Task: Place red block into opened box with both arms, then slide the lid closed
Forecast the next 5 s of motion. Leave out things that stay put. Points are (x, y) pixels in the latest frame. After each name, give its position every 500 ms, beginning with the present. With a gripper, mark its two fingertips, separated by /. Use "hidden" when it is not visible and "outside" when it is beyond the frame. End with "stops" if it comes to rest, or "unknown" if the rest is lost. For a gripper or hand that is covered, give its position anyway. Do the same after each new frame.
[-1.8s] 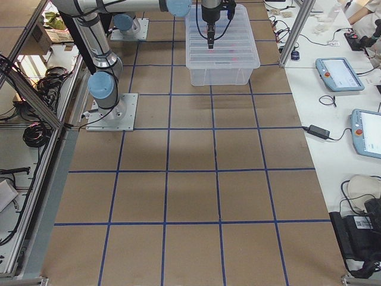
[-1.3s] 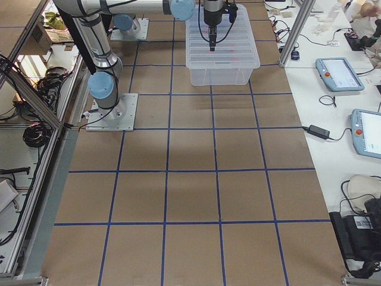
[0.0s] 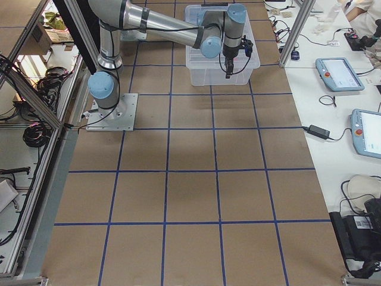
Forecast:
clear plastic box lid: (221, 35) (222, 42) (223, 48) (224, 54) (224, 60) stops
robot's left gripper: outside outside outside outside outside outside outside (206, 2)/(205, 7) (207, 9)/(206, 13) (207, 12)/(207, 16) (210, 11)/(210, 12)
robot's right gripper: (226, 66)/(227, 78) (227, 67)/(229, 79) (229, 75)/(232, 87) (231, 89)/(234, 103) (231, 96)/(233, 110) (231, 96)/(234, 110) (233, 85)/(236, 99) (223, 59)/(225, 73) (218, 38)/(216, 51) (214, 31)/(211, 42) (213, 31)/(211, 42)

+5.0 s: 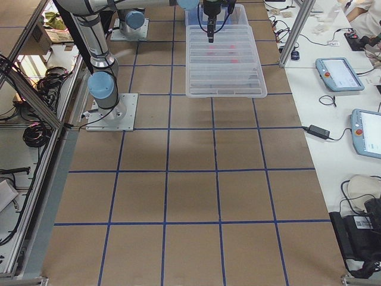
robot's left gripper: (210, 11)/(210, 12) outside outside (215, 2)/(215, 4) (213, 19)/(213, 21) (211, 27)/(211, 29) (209, 31)/(209, 33) (207, 33)/(207, 35) (207, 34)/(207, 36) (208, 29)/(209, 35) (213, 18)/(214, 24)
robot's right gripper: (213, 31)/(211, 42) (213, 31)/(211, 42) (213, 31)/(211, 42) (213, 31)/(211, 42) (213, 31)/(211, 42) (213, 31)/(211, 43) (213, 31)/(211, 43) (213, 31)/(211, 43) (213, 31)/(211, 43) (214, 31)/(212, 43) (220, 49)/(220, 62)

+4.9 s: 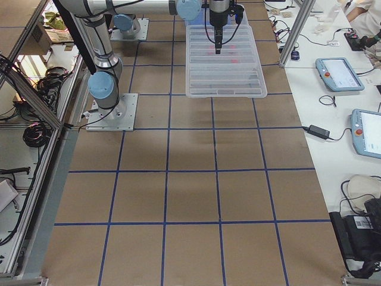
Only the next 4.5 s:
clear plastic box lid: (224, 60) (224, 60) (224, 60) (224, 60) (224, 55) (224, 50) (223, 44) (222, 39) (221, 35) (221, 35)
robot's left gripper: (212, 22)/(213, 28) (214, 4)/(215, 10) outside outside outside stops
robot's right gripper: (218, 41)/(218, 53) (221, 77)/(223, 92) (226, 100)/(227, 115) (226, 105)/(227, 120) (226, 99)/(228, 113) (227, 93)/(229, 107) (226, 80)/(228, 94) (225, 72)/(227, 85) (226, 68)/(228, 81) (226, 49)/(228, 62)

